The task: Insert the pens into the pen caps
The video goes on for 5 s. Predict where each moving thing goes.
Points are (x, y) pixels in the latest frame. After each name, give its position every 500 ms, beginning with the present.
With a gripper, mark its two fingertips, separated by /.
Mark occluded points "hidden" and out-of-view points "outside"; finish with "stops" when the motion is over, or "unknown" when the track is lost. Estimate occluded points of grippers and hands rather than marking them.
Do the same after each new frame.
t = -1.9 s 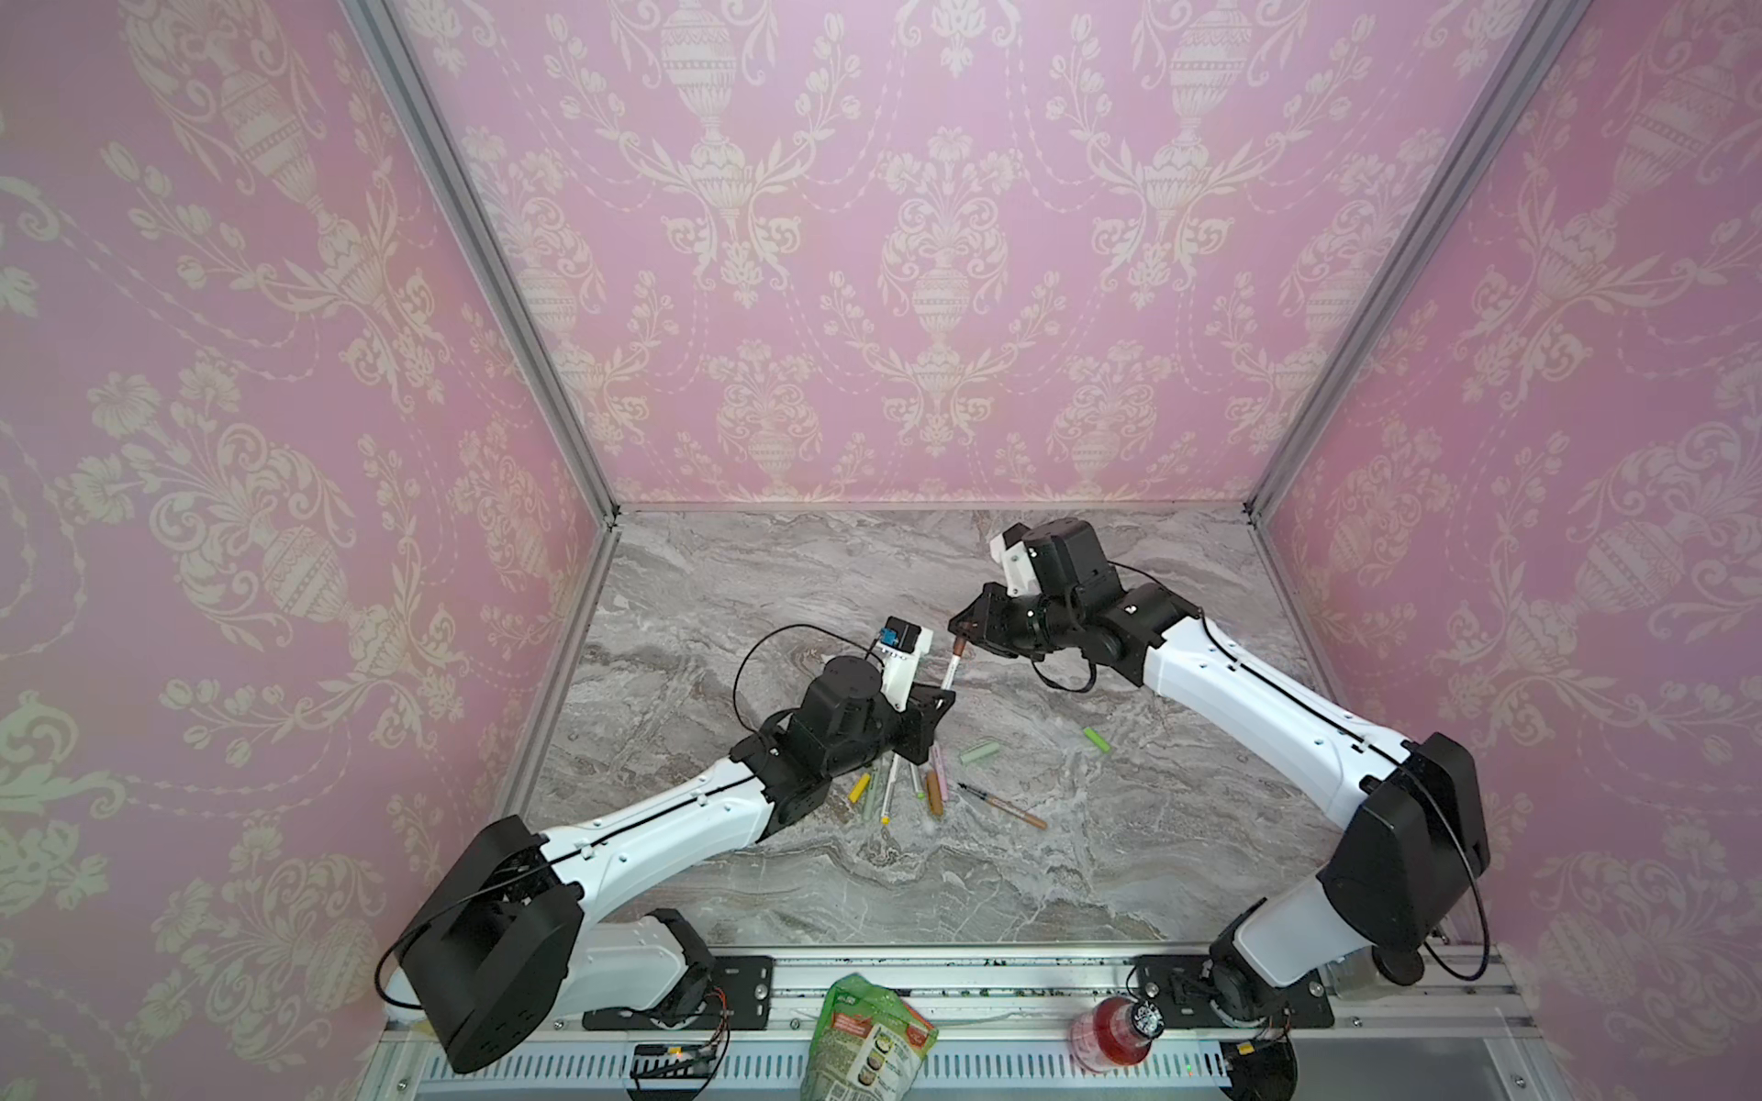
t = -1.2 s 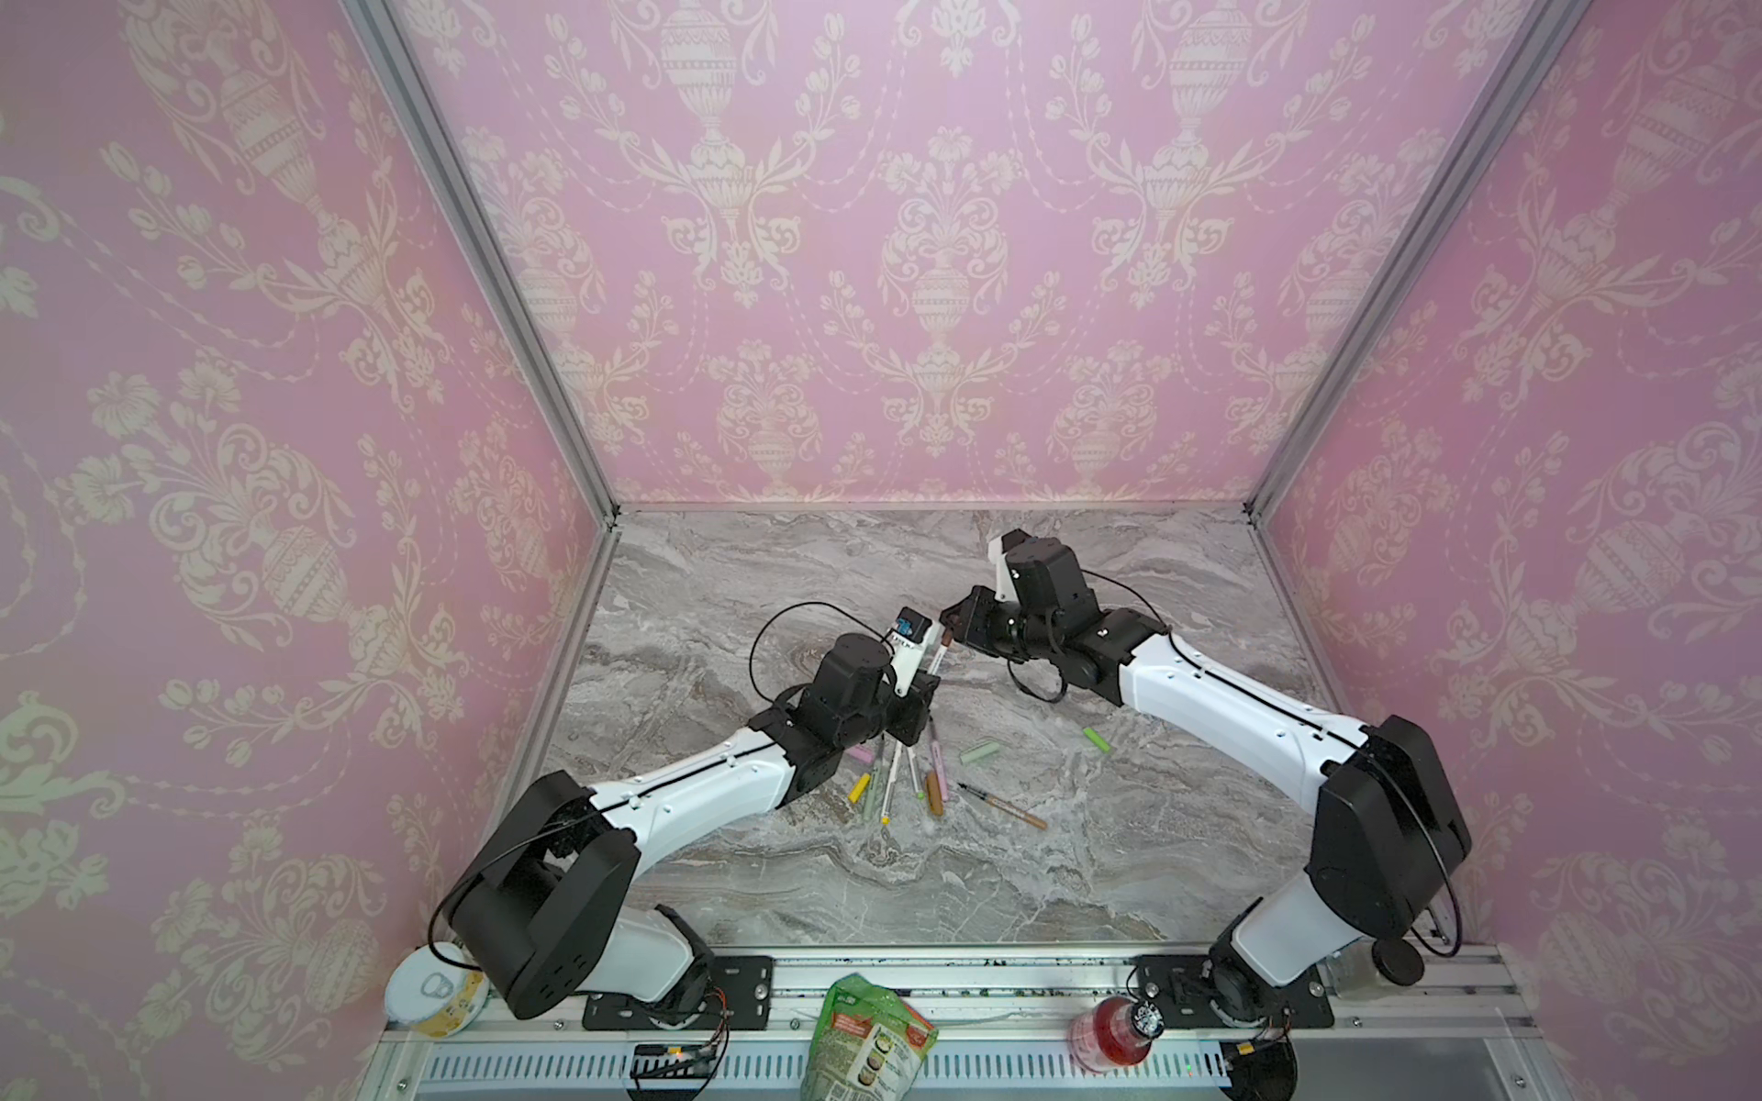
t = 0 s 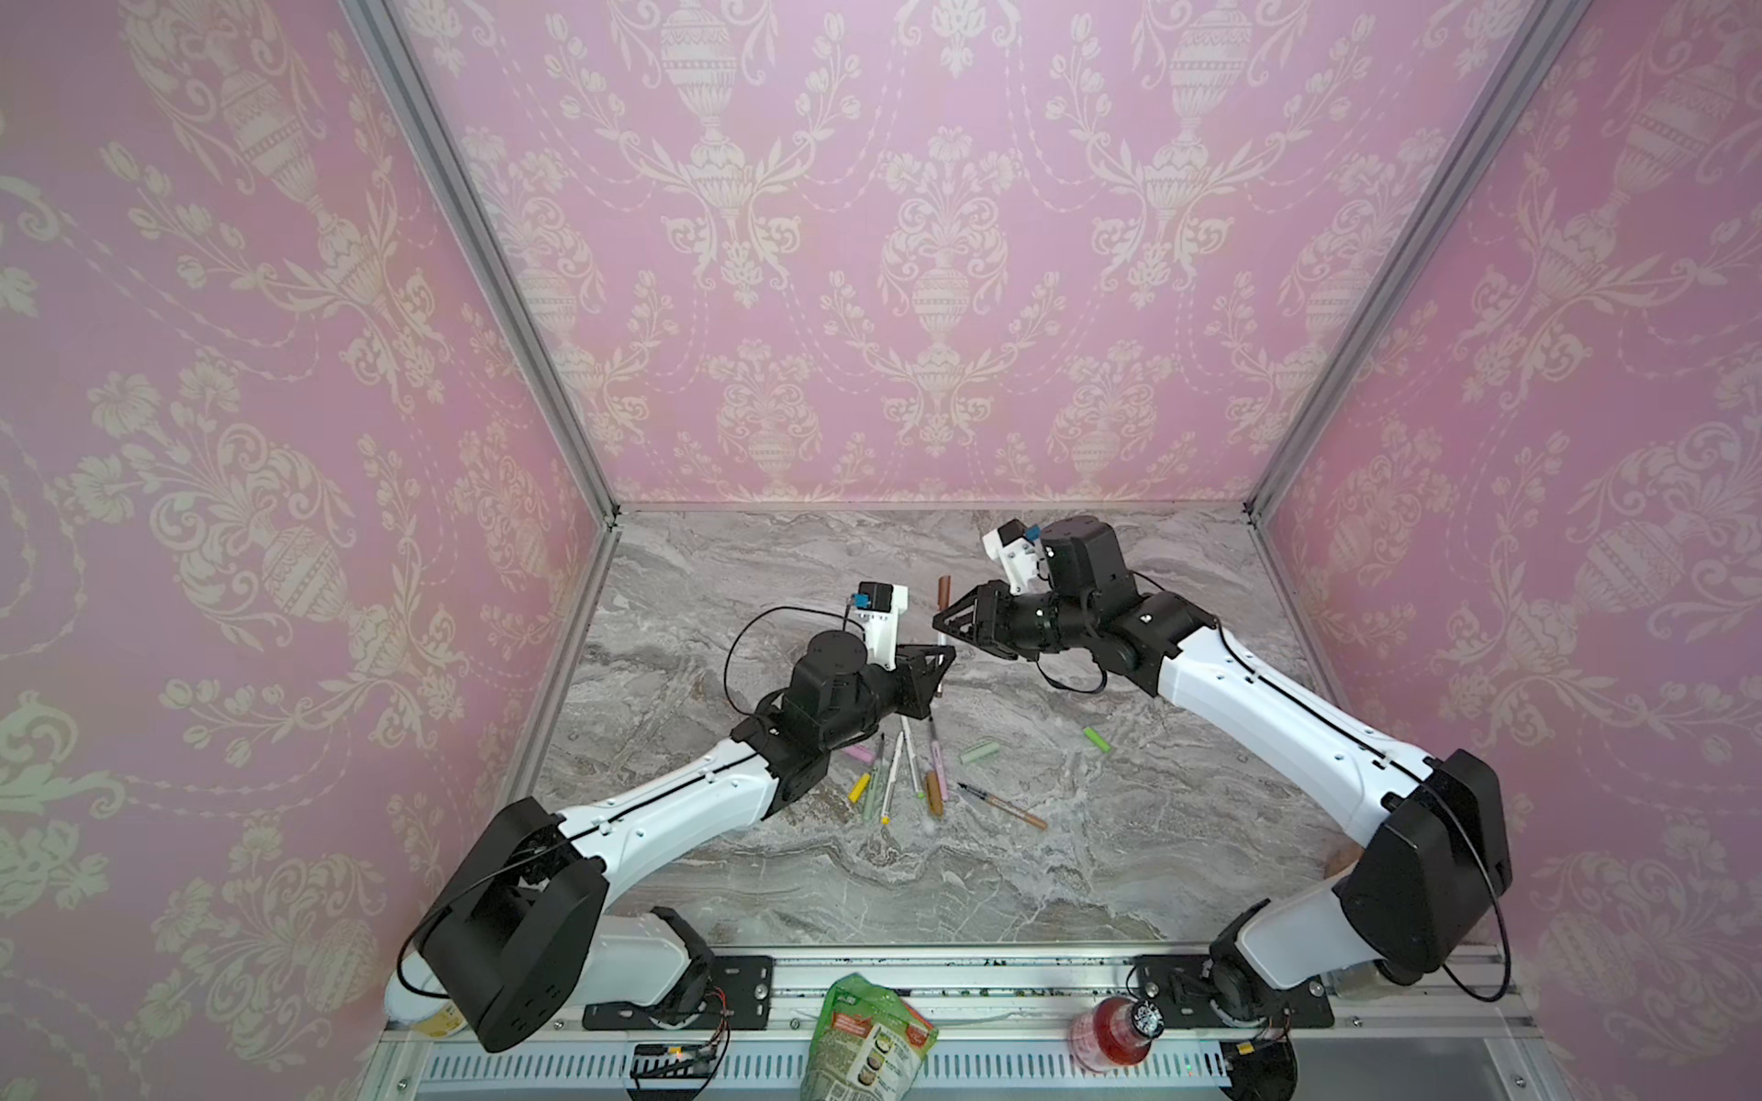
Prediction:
white pen with brown end: (939, 630) (933, 628) (938, 633) (951, 632) (978, 631) (1018, 661) (1030, 674) (1030, 674) (1030, 674) hidden hidden
dark brown pen cap: (944, 592) (936, 589) (942, 595) (955, 595) (972, 584) hidden hidden (1024, 639) hidden hidden (1024, 639)
robot's left gripper: (947, 651)/(952, 652) (944, 648)/(950, 648) (946, 653)/(951, 653) (940, 660)/(964, 660) (892, 670)/(939, 678) (861, 684)/(911, 691) (858, 692)/(910, 697) (829, 684)/(888, 690) (800, 735)/(855, 724) (805, 783)/(859, 758) (805, 781)/(858, 757)
robot's right gripper: (936, 621)/(949, 627) (929, 628)/(941, 633) (934, 634)/(938, 635) (937, 634)/(941, 636) (979, 615)/(984, 616) (1017, 655)/(1022, 656) (1020, 666)/(1033, 667) (1031, 628)/(1050, 629) (1018, 651)/(1036, 649) (947, 722)/(966, 717) (937, 755)/(956, 751)

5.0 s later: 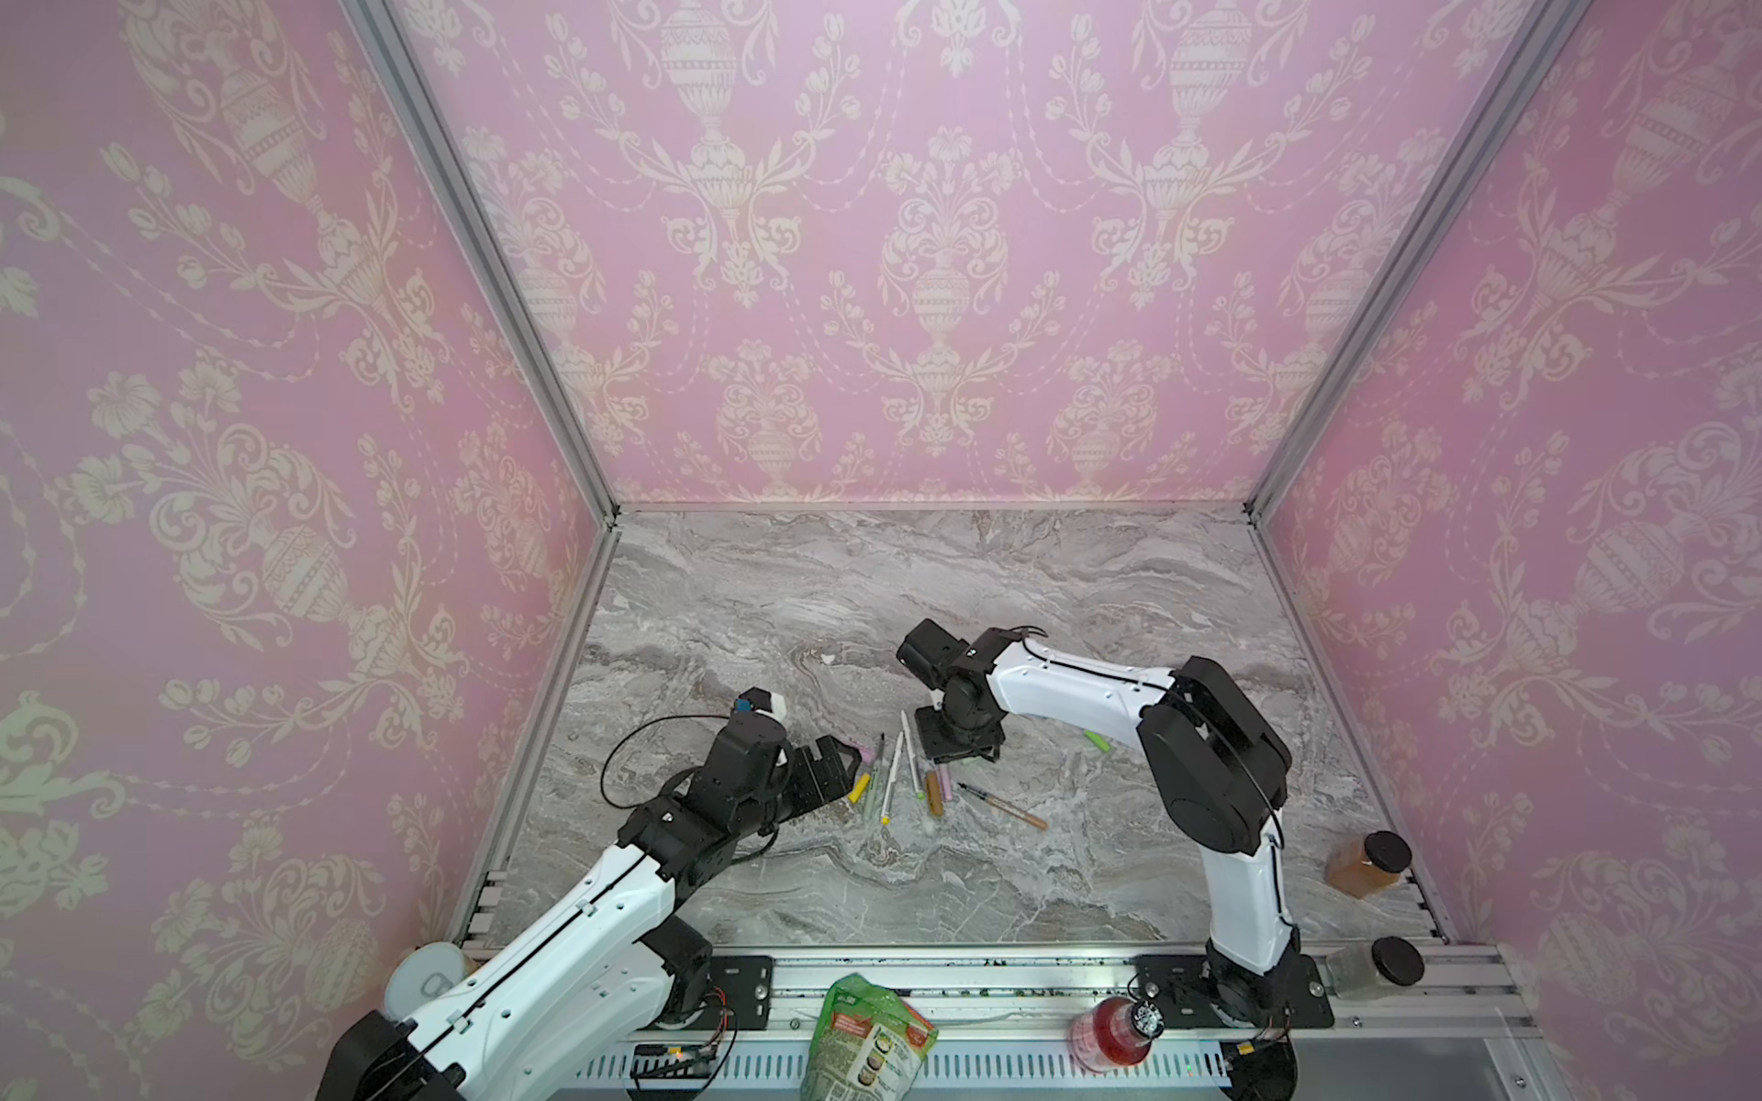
pink pen: (936, 757) (936, 757) (901, 713) (858, 660) (853, 669) (848, 668) (837, 666) (754, 680) (738, 694) stops
robot's left gripper: (805, 781)/(858, 757) (802, 771)/(858, 748) (821, 733)/(877, 726) (851, 715)/(893, 716) (856, 699)/(883, 698) (865, 696)/(876, 696) (843, 699)/(849, 699) (763, 714)/(770, 713) (748, 730)/(755, 728) stops
robot's right gripper: (937, 755)/(956, 751) (930, 750)/(937, 748) (895, 686)/(901, 686) (851, 652)/(856, 653) (848, 658)/(853, 660) (848, 659)/(853, 660) (844, 661)/(855, 663) (851, 686)/(870, 683) (854, 750)/(870, 738) (853, 761)/(863, 751) (849, 757)/(856, 751)

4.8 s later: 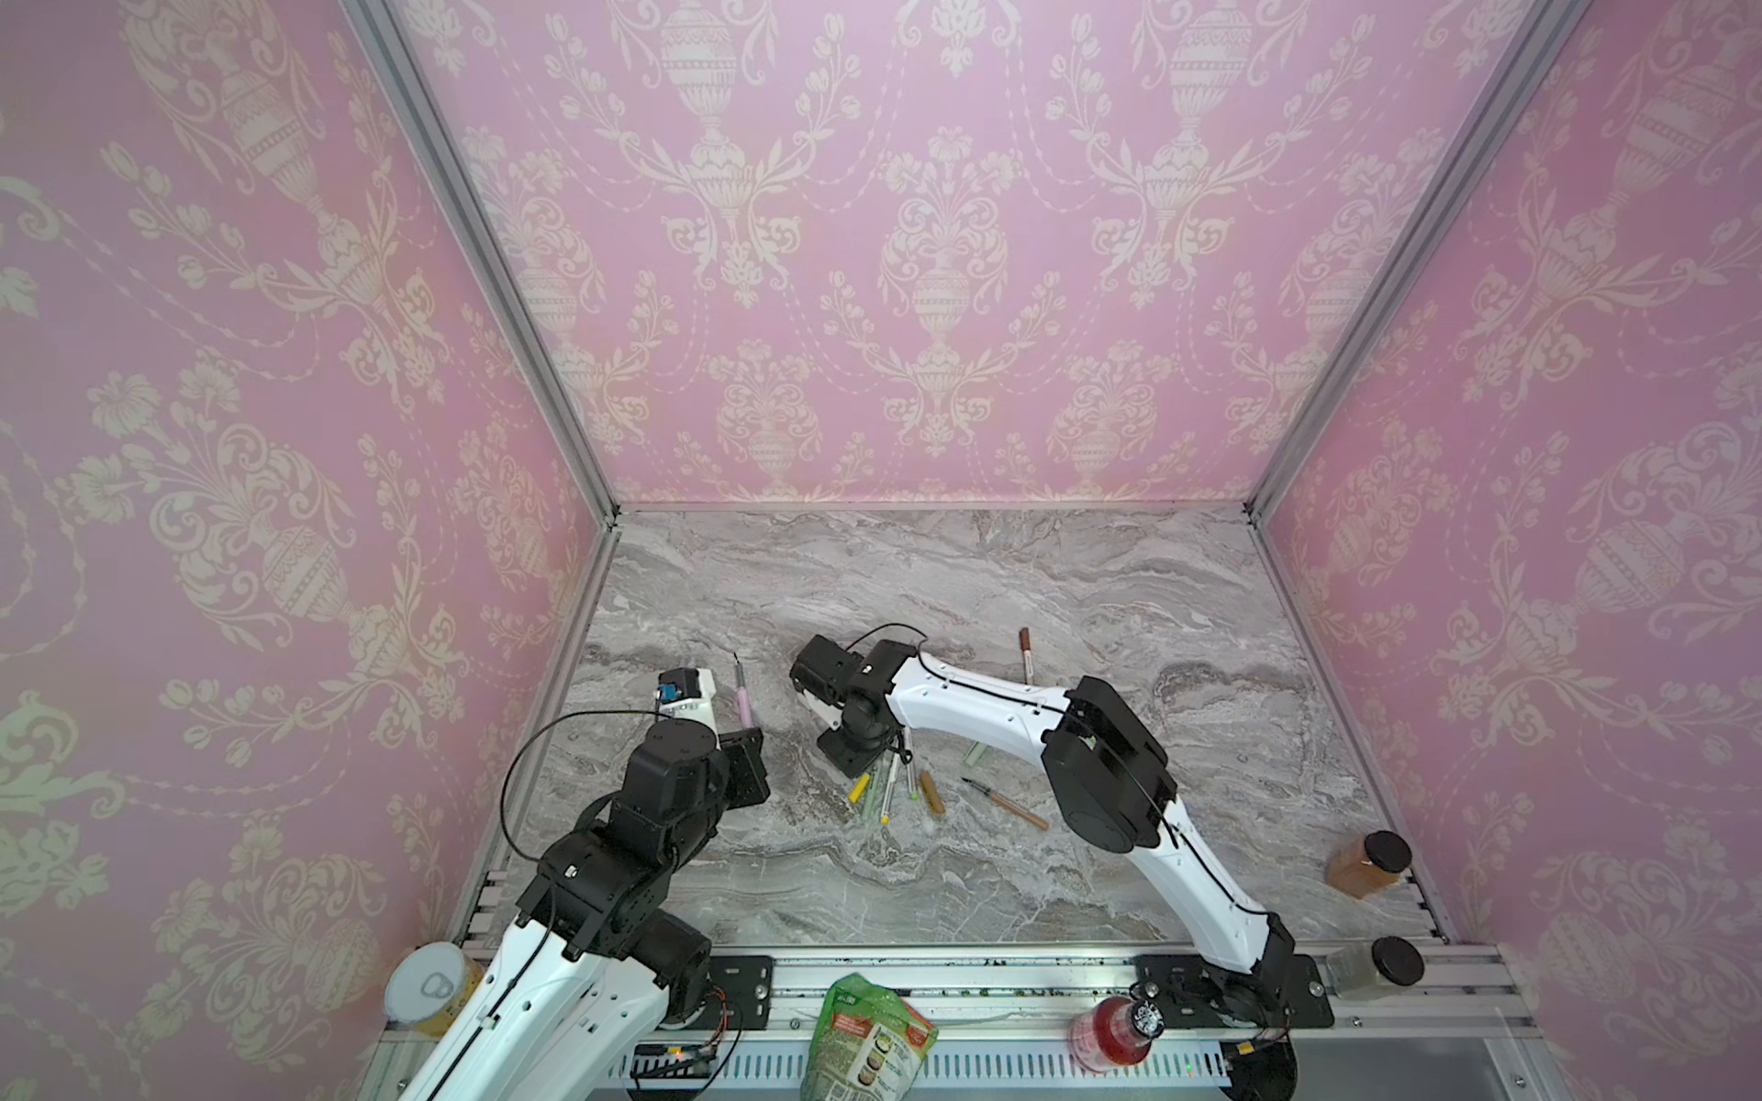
pink pen: (743, 699) (749, 697) (780, 694) (843, 696) (873, 705) (870, 702) (870, 702) (868, 700) (863, 697) (862, 689) (860, 681)
robot's left gripper: (753, 737)/(760, 735) (754, 737)/(761, 736) (774, 729)/(781, 728) (853, 733)/(859, 732) (875, 740)/(881, 740) (869, 737)/(875, 737) (869, 737)/(874, 736) (869, 735)/(874, 735) (864, 733)/(869, 733) (864, 727)/(870, 727) (864, 716)/(869, 715)
robot's right gripper: (851, 758)/(857, 752) (840, 749)/(845, 744) (839, 691)/(844, 689) (889, 643)/(895, 645) (875, 625)/(879, 628) (876, 625)/(880, 628) (876, 628)/(880, 631) (872, 637)/(876, 640) (865, 645)/(869, 648) stops

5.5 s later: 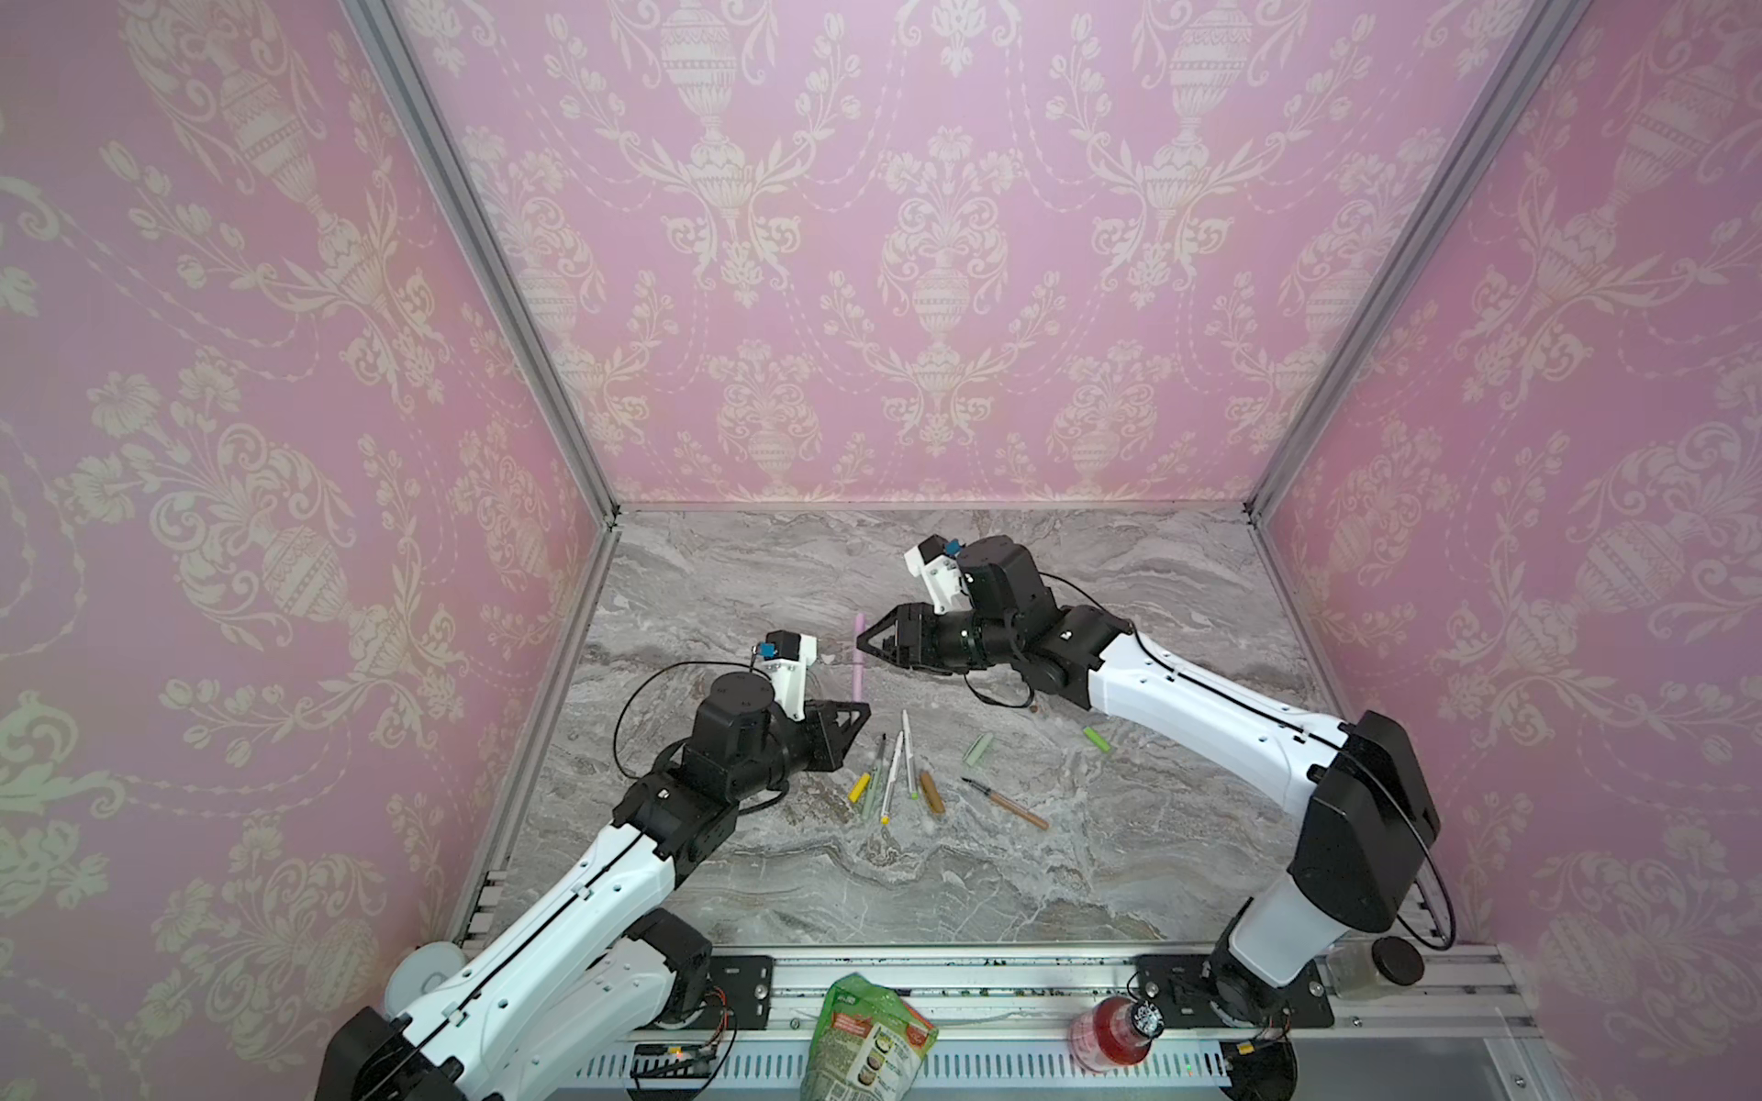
pink pen: (856, 674) (857, 680) (859, 679) (858, 676) (857, 675) (857, 671) (858, 664) (859, 658) (862, 657) (881, 656) (929, 661)
robot's right gripper: (859, 641)/(882, 646) (863, 594)/(893, 597) (851, 635)/(866, 636) (852, 632)/(858, 633) (850, 633)/(856, 633) (854, 617)/(860, 617) (867, 592)/(892, 595) (853, 665)/(871, 665) (853, 660)/(865, 660) (856, 661)/(861, 661) (941, 662)/(947, 663)

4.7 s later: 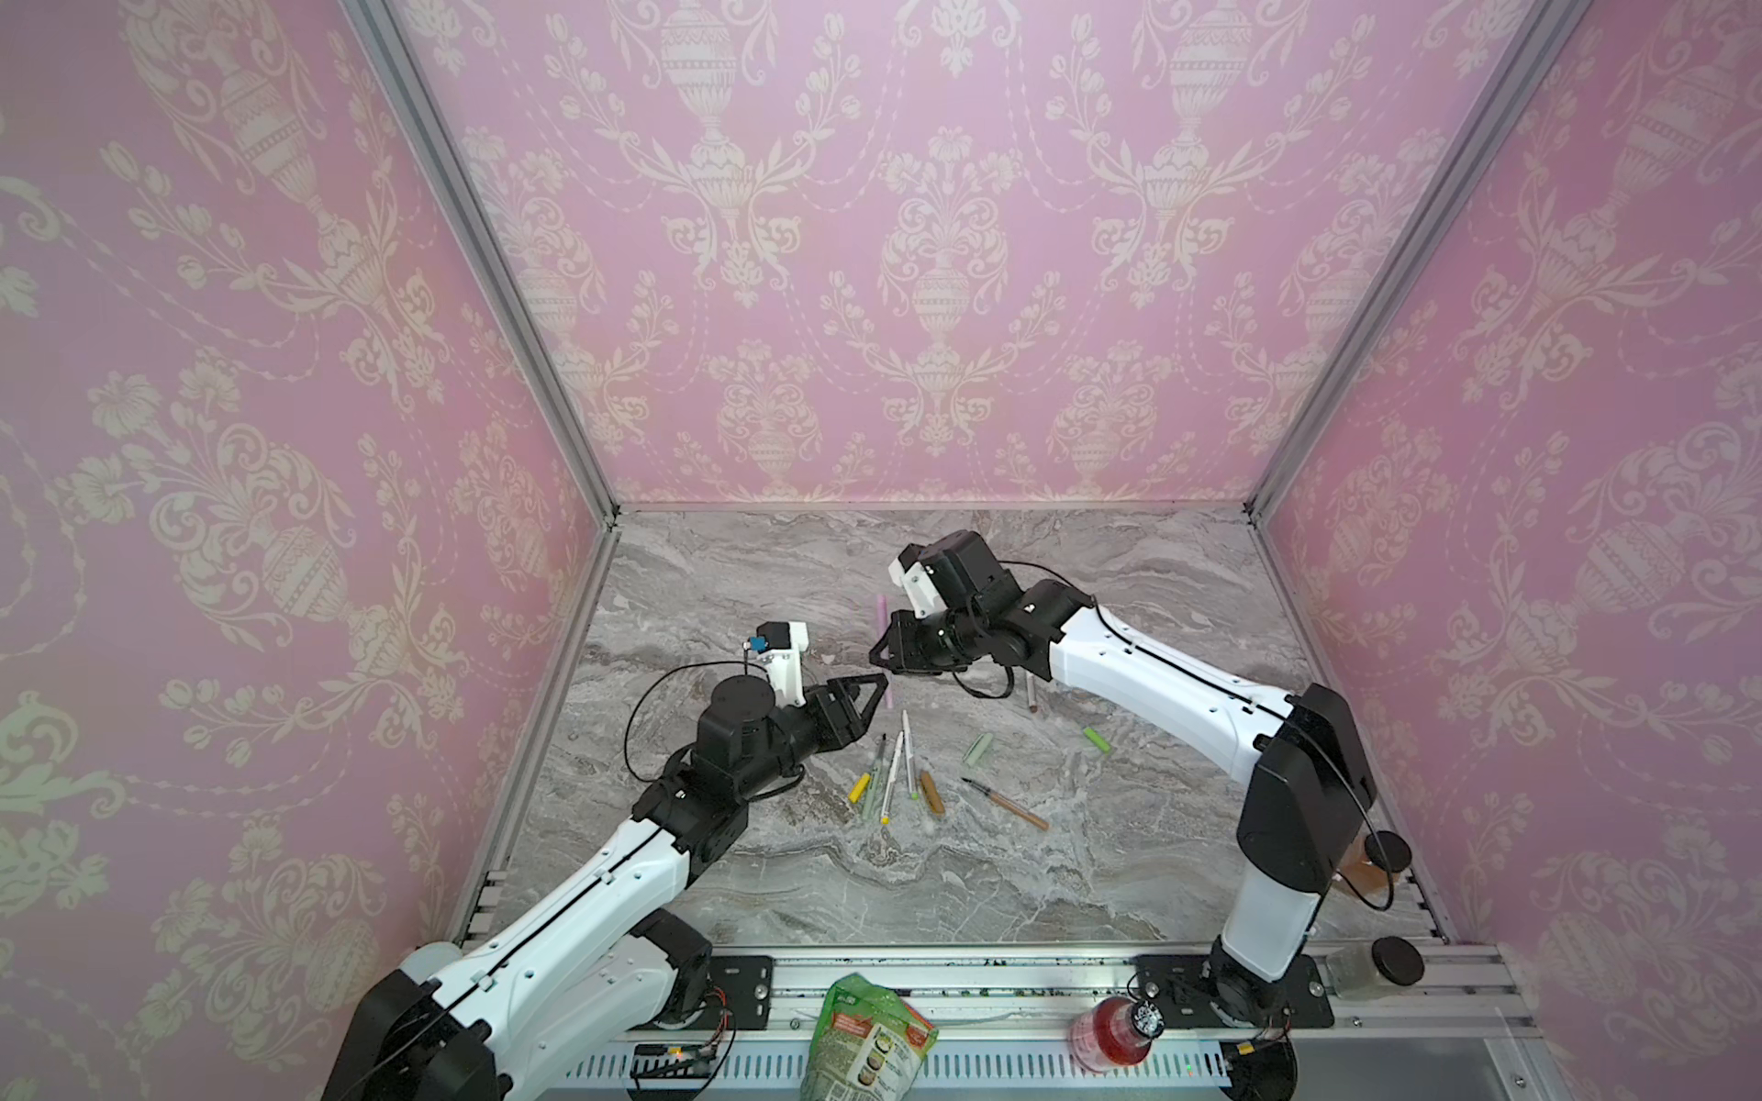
pink pen: (892, 655) (953, 665) (992, 674) (1002, 677) (1002, 677) (1002, 677) hidden hidden hidden hidden hidden
pink pen cap: (886, 614) hidden hidden hidden hidden (997, 647) hidden hidden hidden hidden hidden
robot's left gripper: (858, 688)/(885, 681) (823, 719)/(862, 709) (822, 723)/(863, 713) (822, 724)/(863, 713) (822, 725)/(866, 714) (814, 713)/(864, 705) (799, 744)/(851, 735) (799, 770)/(852, 760) (799, 779)/(853, 768) stops
robot's right gripper: (874, 656)/(879, 656) (974, 676)/(980, 676) (995, 673)/(1001, 673) (998, 677)/(1008, 676) (995, 671)/(1011, 671) (1013, 586)/(1027, 588) (926, 718)/(945, 714) (907, 750)/(923, 746) (899, 738)/(915, 735) (898, 730)/(914, 728) (910, 726)/(921, 724)

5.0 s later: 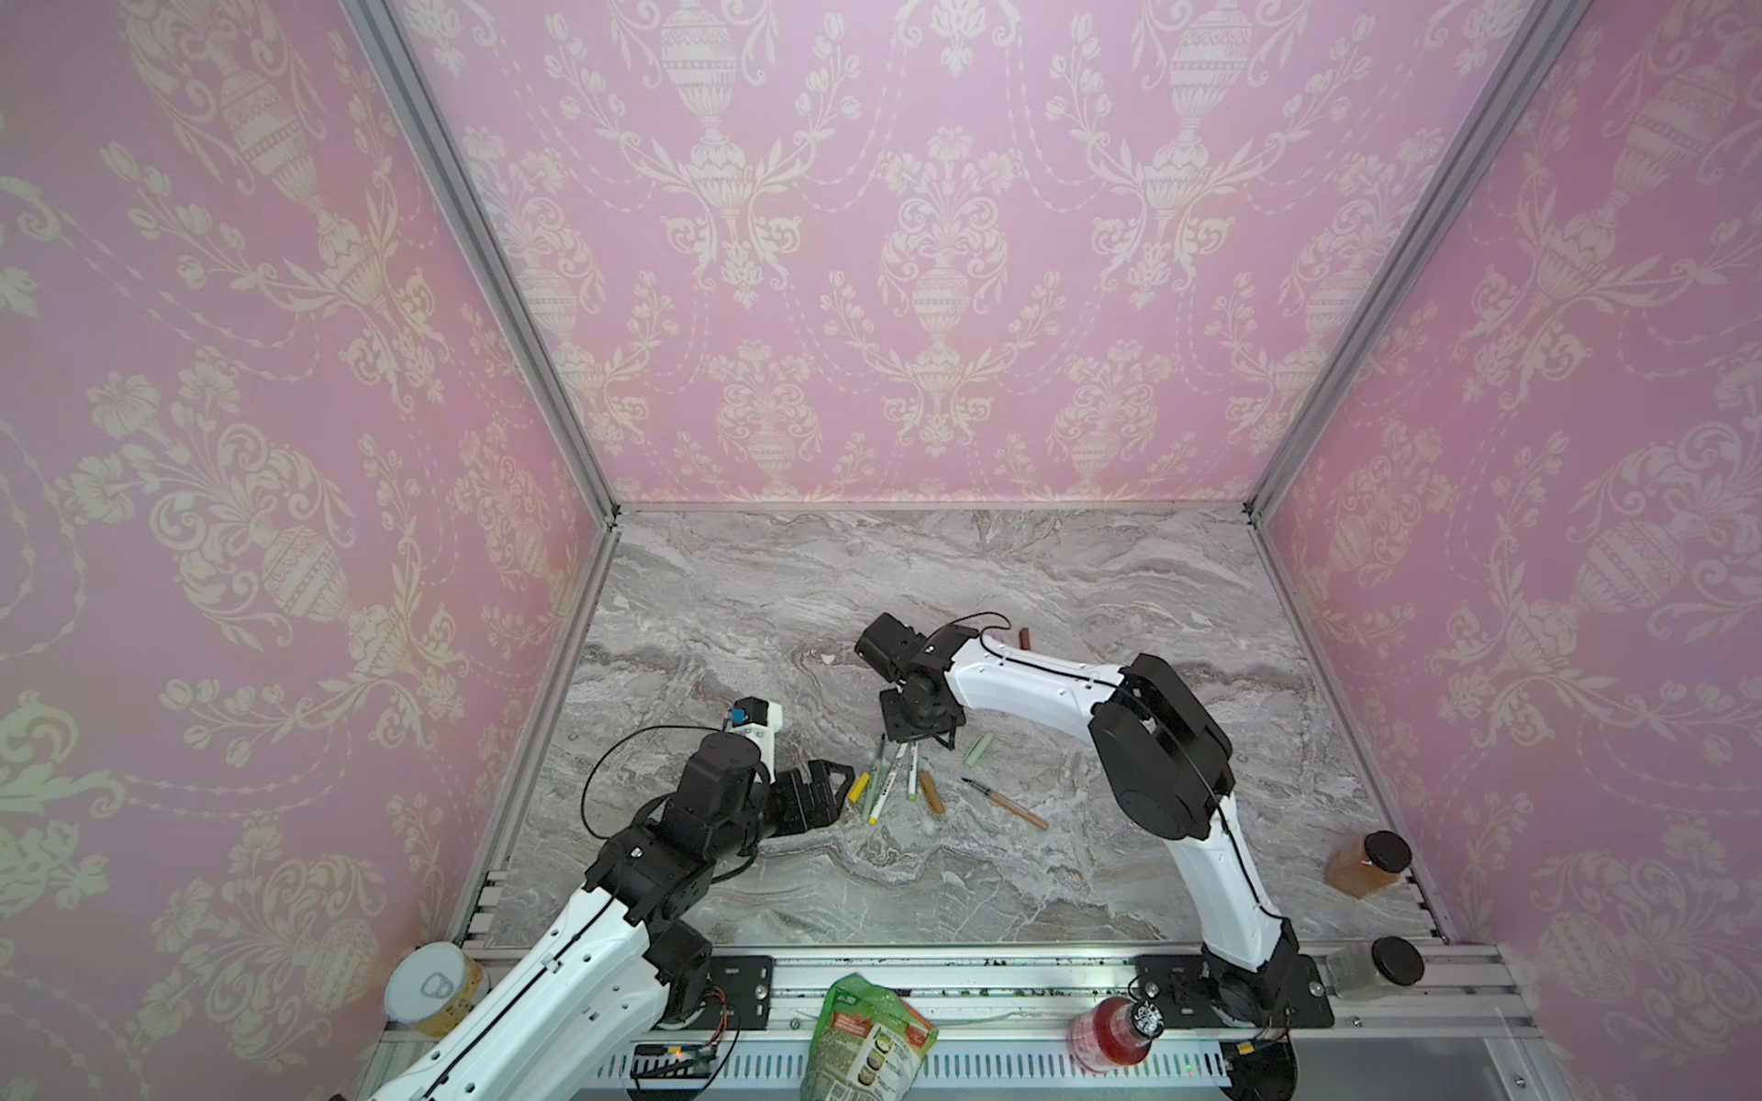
white pen: (911, 751) (921, 751) (910, 713) (893, 702) (880, 699) (885, 709) (875, 708) (857, 719) (850, 731) stops
robot's left gripper: (796, 785)/(852, 775) (797, 782)/(853, 772) (813, 777)/(865, 772) (858, 744)/(897, 744) (879, 730)/(898, 729) (883, 724)/(896, 724) (889, 720)/(893, 720) (861, 735)/(866, 734) (855, 756)/(861, 756) stops
robot's right gripper: (910, 726)/(922, 724) (913, 722)/(918, 721) (908, 684)/(913, 685) (881, 671)/(884, 671) (875, 676)/(878, 676) (880, 683)/(884, 684) (879, 676)/(882, 676) (960, 674)/(993, 678) (1060, 721)/(1100, 727) (1061, 725)/(1101, 730) (1066, 739)/(1096, 745)

